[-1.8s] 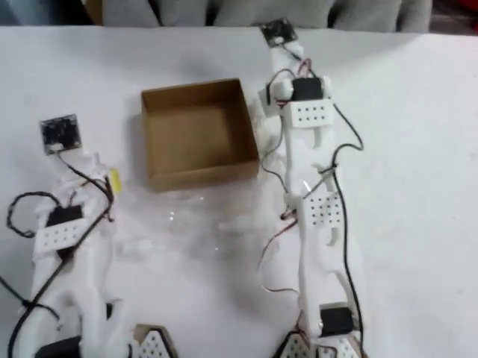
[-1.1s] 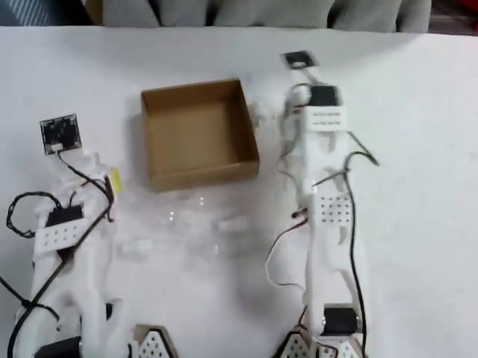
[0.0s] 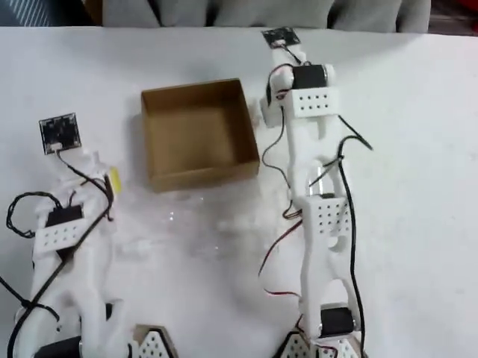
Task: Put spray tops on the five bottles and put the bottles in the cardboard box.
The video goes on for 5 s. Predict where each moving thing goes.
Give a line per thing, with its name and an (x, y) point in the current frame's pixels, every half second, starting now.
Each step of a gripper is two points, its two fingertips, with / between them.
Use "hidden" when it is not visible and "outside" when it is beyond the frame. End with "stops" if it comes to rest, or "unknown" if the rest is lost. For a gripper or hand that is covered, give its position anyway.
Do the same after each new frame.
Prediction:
white spray top: (259, 122) hidden hidden hidden (285, 127) (285, 125) hidden hidden hidden hidden (356, 148)
right gripper: (278, 117)/(297, 113) (264, 126)/(281, 121) (257, 142)/(274, 137) (291, 152)/(307, 152) (313, 161)/(328, 162) (303, 147)/(323, 142) (286, 131)/(305, 123) (288, 117)/(303, 110) (310, 92)/(325, 85) (351, 91)/(368, 89) (353, 162)/(373, 160)

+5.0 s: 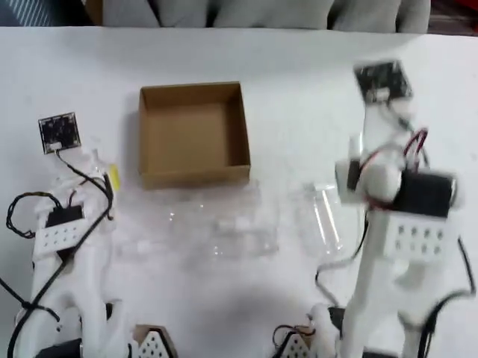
white spray top: (356, 148) (364, 172) (386, 116) (337, 73) (223, 107) (230, 112) (252, 98) (250, 103) (254, 130) (258, 158) (261, 185)
clear plastic bottle: (90, 170) (92, 150) (141, 161) (207, 192) (228, 214) stops
left gripper: (73, 169)/(113, 164) (75, 135)/(118, 131) (124, 137)/(179, 143) (202, 166)/(244, 183) (226, 191)/(259, 217) (230, 190)/(261, 217) (235, 189)/(263, 213) stops
right gripper: (353, 162)/(373, 160) (351, 176)/(377, 175) (363, 116)/(396, 123) (308, 72)/(355, 74) (202, 114)/(241, 97) (211, 116)/(244, 101) (234, 101)/(267, 87) (232, 107)/(264, 96) (239, 131)/(276, 115) (246, 155)/(288, 133) (254, 180)/(300, 152)

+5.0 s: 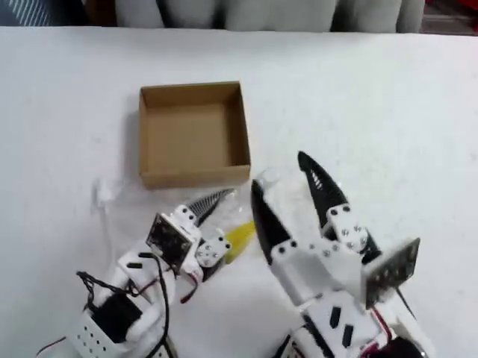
white spray top: (261, 185) (260, 186) (251, 187) (247, 186) (226, 169) (186, 123) (173, 62) (160, 44) (156, 53) (160, 60) (155, 63)
clear plastic bottle: (230, 213) (231, 211) (232, 212) (234, 210) (217, 193) (183, 150) (174, 95) (164, 76) (160, 82) (163, 86) (159, 89)
left gripper: (235, 189)/(264, 216) (235, 189)/(265, 213) (234, 190)/(264, 213) (230, 190)/(263, 213) (207, 173)/(246, 190) (173, 128)/(215, 135) (162, 78)/(200, 80) (151, 61)/(186, 59) (147, 66)/(179, 64) (151, 72)/(181, 70) (147, 73)/(177, 70)
right gripper: (254, 180)/(300, 152) (283, 141)/(302, 134) (274, 135)/(282, 134) (281, 145)/(289, 145) (301, 166)/(309, 167) (300, 193)/(307, 193) (300, 195)/(307, 196) (300, 192)/(306, 193) stops

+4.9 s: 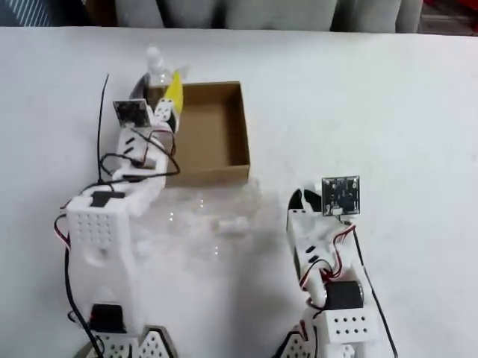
white spray top: (155, 62) (155, 66) (153, 71) (152, 75) (147, 71) (147, 75) stops
clear plastic bottle: (159, 89) (158, 92) (158, 95) (157, 98) (154, 96) (154, 98) (154, 100) (155, 101) stops
left gripper: (148, 72)/(177, 70) (145, 74)/(179, 72) (144, 75)/(180, 73) (144, 77)/(181, 73) (139, 77)/(176, 74) (138, 76)/(173, 72) (138, 74)/(173, 71) (137, 73)/(173, 69) (131, 84)/(169, 81) (124, 122)/(167, 119) (97, 149)/(137, 150)

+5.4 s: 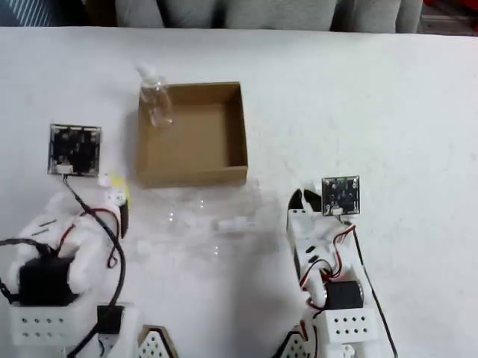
white spray top: (143, 247) (143, 247) hidden (143, 248) (142, 256) (141, 263) stops
left gripper: (76, 172)/(114, 175) (137, 206)/(151, 234) (184, 204)/(193, 233) (165, 188)/(173, 218) (148, 188)/(155, 218) (132, 188)/(138, 219) (132, 200)/(128, 239) (142, 201)/(131, 245) (148, 197)/(138, 239) (152, 198)/(143, 237) (155, 198)/(148, 235)

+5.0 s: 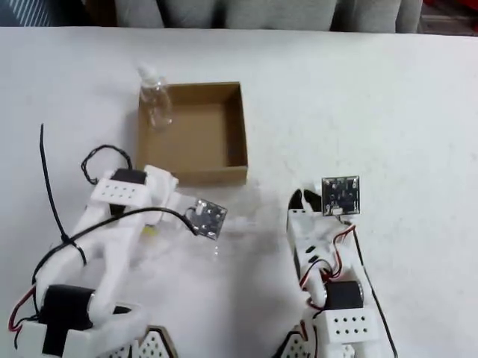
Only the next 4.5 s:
clear plastic bottle: (152, 220) (153, 221) (147, 209) (103, 175) hidden hidden hidden hidden hidden hidden
left gripper: (155, 198)/(148, 235) (156, 204)/(149, 238) (141, 192)/(143, 225) (86, 161)/(105, 194) outside outside outside outside outside outside
right gripper: (300, 189)/(305, 189) (300, 189)/(305, 189) (300, 189)/(305, 189) (284, 191)/(290, 191) (206, 204)/(213, 198) (119, 198)/(126, 191) (96, 204)/(107, 193) (94, 206)/(110, 195) (98, 199)/(119, 194) (97, 200)/(117, 197)

